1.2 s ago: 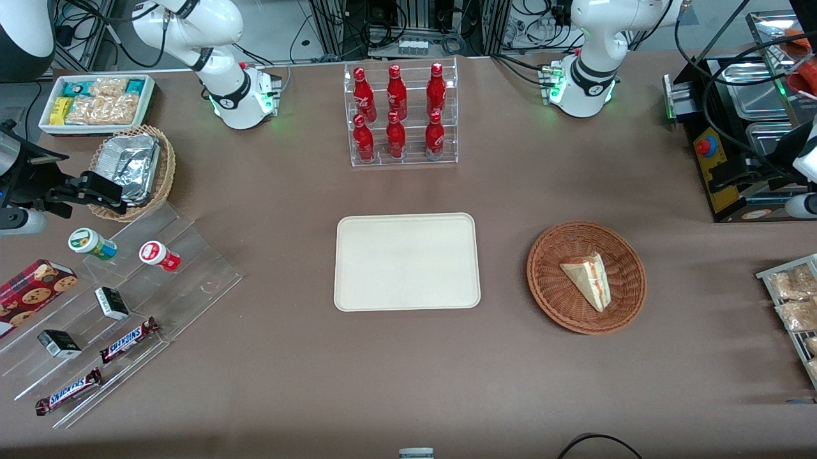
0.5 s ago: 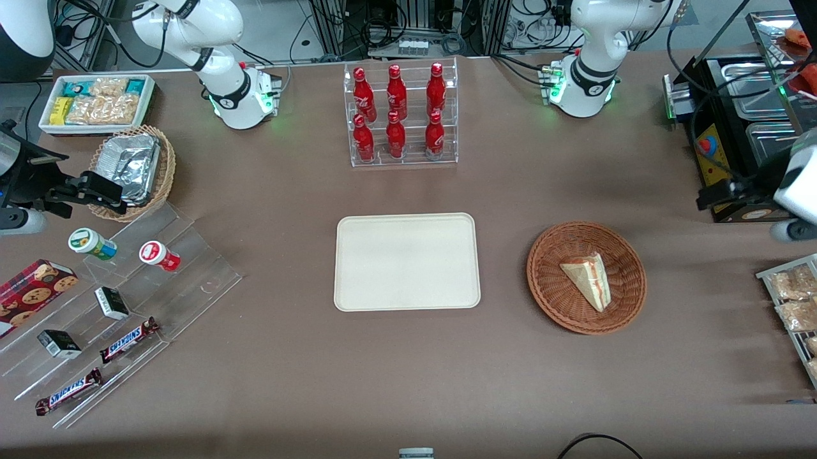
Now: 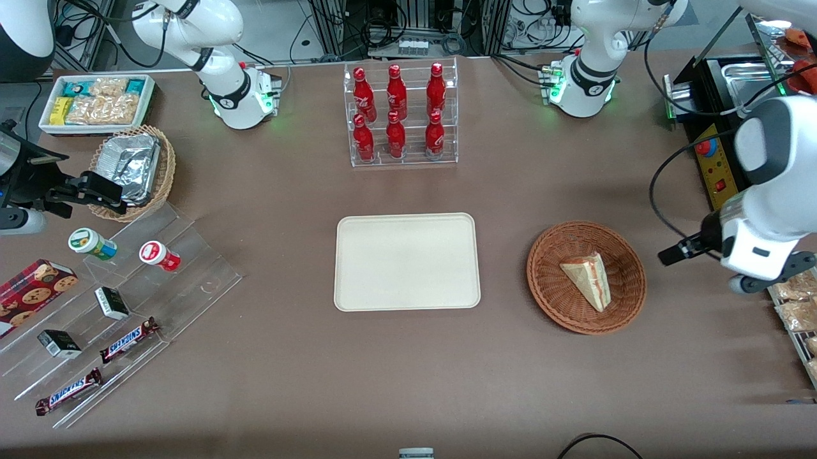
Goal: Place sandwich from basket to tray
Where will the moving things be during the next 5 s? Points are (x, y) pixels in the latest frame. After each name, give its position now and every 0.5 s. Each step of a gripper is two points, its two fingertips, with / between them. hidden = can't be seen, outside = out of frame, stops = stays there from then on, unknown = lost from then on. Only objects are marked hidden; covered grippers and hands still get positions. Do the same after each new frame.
triangular sandwich: (588, 279) (588, 279) (588, 279) (588, 279) (588, 279) (588, 279) (593, 277) (570, 271) (510, 260) (460, 248) (437, 241)
gripper: (663, 259)/(702, 241) (621, 288)/(651, 263) (595, 295)/(622, 270) (586, 289)/(612, 265) (581, 282)/(607, 259) (584, 277)/(601, 262) (592, 272)/(596, 268) (588, 263)/(593, 258) (505, 241)/(512, 238) (449, 229)/(455, 228) (433, 225)/(439, 225)

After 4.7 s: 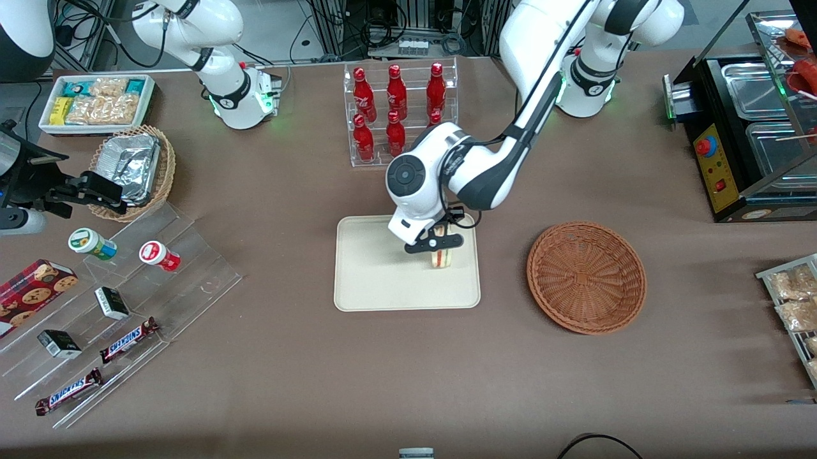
gripper: (440, 227)/(446, 226) (429, 227)/(434, 226) (428, 228)/(435, 227) (417, 233)/(445, 229) (436, 239)/(475, 228) (520, 214)/(565, 195) (603, 199)/(653, 183) (681, 189)/(735, 177) (709, 173)/(764, 166) (722, 161)/(775, 155) unknown

